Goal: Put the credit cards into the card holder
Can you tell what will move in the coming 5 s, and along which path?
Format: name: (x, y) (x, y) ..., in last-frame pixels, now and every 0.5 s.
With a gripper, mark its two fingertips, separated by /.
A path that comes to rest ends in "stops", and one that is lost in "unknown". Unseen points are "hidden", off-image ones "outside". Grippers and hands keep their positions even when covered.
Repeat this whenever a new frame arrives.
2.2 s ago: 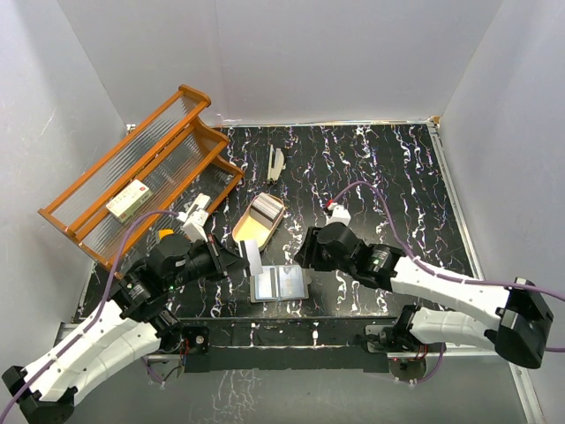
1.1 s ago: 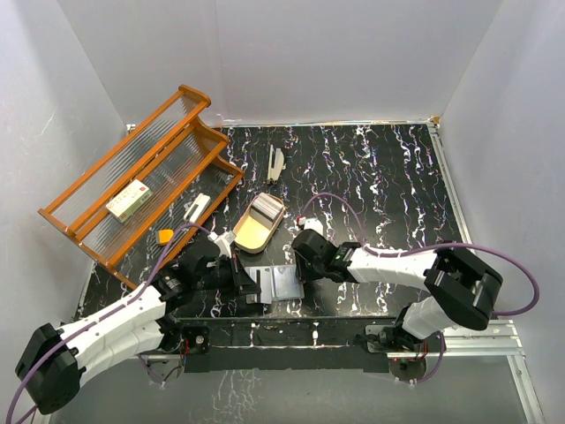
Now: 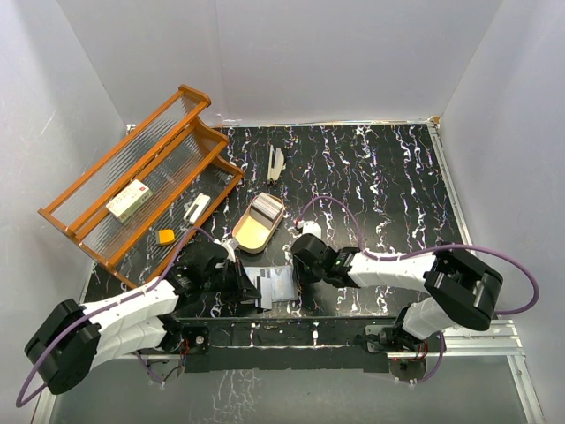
grey credit card with black stripe: (263, 293) (263, 290) (263, 286) (264, 286) (264, 286) (265, 285) (265, 283) (264, 283) (264, 283) (267, 283) (270, 283)
robot's left gripper: (260, 296)/(261, 295) (259, 293)/(260, 292) (260, 290)/(262, 290) (261, 289)/(263, 288) (260, 289)/(261, 289) (260, 288)/(262, 288) (260, 285)/(261, 285) (261, 284)/(264, 283) (250, 282)/(260, 278) (255, 281)/(265, 277) (263, 280)/(272, 276)

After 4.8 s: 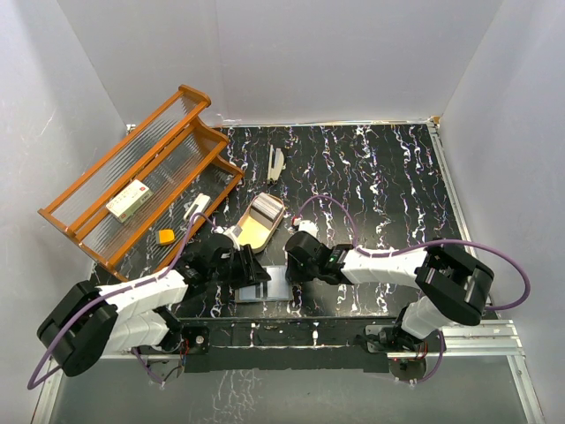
robot's left gripper: (260, 281)/(269, 277) (267, 278)/(275, 275) (255, 271)/(269, 266) (225, 282)/(252, 276) (230, 284)/(256, 277) (256, 277)/(268, 273) (267, 281)/(272, 279) (262, 286)/(266, 285) stops

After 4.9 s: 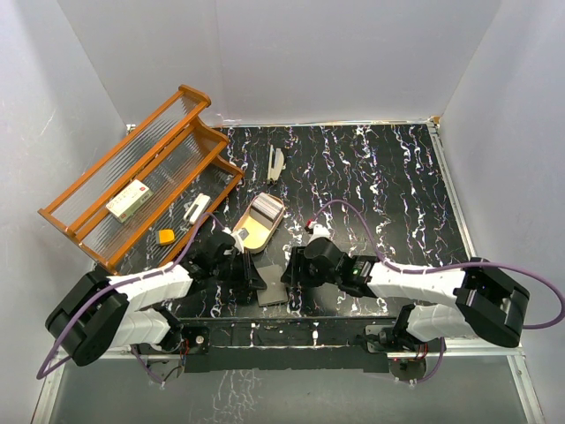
robot's right gripper: (282, 278)/(294, 278) (275, 283)/(287, 283) (272, 283)/(278, 282) (281, 275)/(289, 274) (281, 276)/(288, 276) (278, 279)/(283, 279) (276, 280)/(280, 279) stops

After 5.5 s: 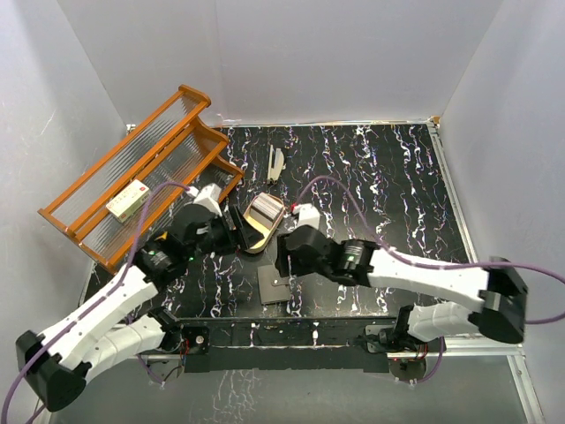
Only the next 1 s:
robot's left gripper: (242, 240)/(263, 235) (212, 222)/(238, 223) (196, 232)/(222, 234)
robot's right gripper: (276, 264)/(296, 260) (296, 228)/(327, 225) (306, 234)/(335, 233)

